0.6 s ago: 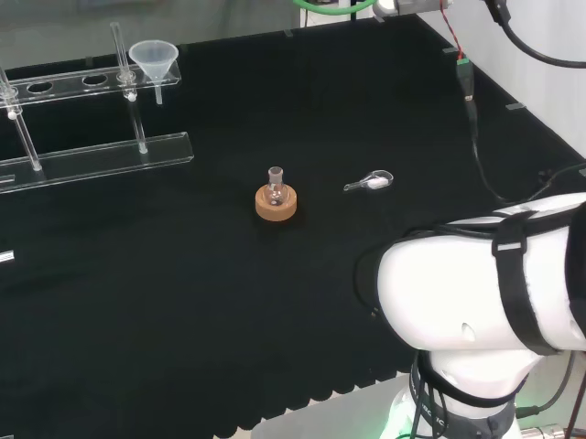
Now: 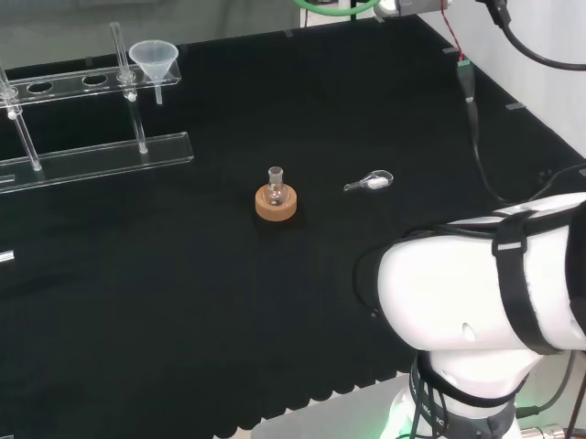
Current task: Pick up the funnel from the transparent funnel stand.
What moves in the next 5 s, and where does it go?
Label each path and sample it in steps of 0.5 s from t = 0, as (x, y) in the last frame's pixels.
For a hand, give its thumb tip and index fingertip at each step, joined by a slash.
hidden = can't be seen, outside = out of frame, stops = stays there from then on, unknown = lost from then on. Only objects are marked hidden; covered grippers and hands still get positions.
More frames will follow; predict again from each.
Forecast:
five-fingered robot hand: outside outside outside outside outside (118, 23)/(166, 3) (118, 37)/(158, 9) (117, 59)/(146, 21) (119, 67)/(143, 26) (121, 70)/(143, 30) (124, 71)/(149, 34)

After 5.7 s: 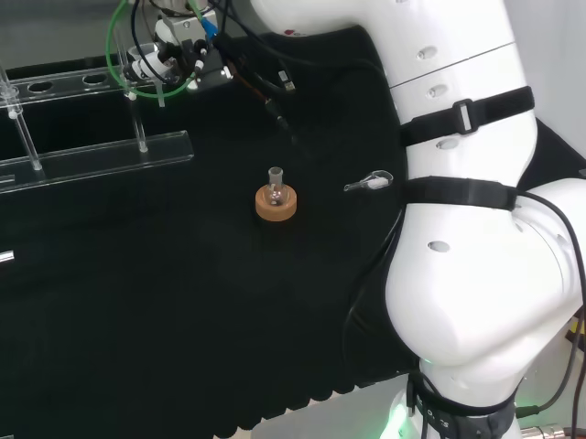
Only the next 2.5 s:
translucent plastic funnel: (155, 67) (153, 64) (151, 62) (151, 50) (156, 24) (160, 3)
five-fingered robot hand: (128, 72)/(157, 38) (129, 73)/(159, 43) (130, 74)/(160, 48) (132, 64)/(163, 42) (136, 37)/(167, 20) (138, 16)/(170, 2)

